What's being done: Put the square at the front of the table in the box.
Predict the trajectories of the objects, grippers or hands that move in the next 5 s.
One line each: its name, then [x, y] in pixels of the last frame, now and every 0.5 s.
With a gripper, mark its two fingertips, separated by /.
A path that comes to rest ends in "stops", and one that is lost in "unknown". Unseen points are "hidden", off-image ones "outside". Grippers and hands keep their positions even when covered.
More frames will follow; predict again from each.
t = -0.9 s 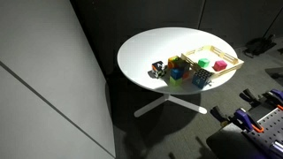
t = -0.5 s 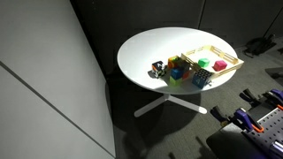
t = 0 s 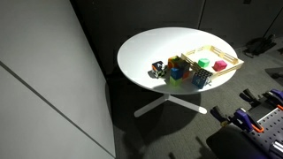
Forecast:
gripper: outside/[247, 4] [236, 15]/[228, 21] [228, 24]/[219, 31] [227, 26]/[219, 33] [219, 42]/[211, 49] [208, 54]/[201, 61] [203, 62]/[197, 69] [203, 68]/[197, 77] [205, 68]/[199, 78] [206, 71]/[201, 79] [204, 73]/[202, 76]

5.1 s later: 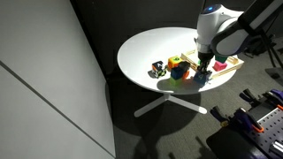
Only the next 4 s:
blue patterned soft cube: [203, 76] [210, 68] [218, 59] [222, 55] [218, 60] [215, 64] stops
gripper: [204, 72]/[203, 74] [212, 57]/[212, 58] [222, 50]/[221, 51] [225, 50]/[223, 51] [228, 48]/[219, 55] [225, 49]/[215, 56] [221, 47]/[212, 53] [230, 43]/[220, 49] [234, 36]/[220, 43]

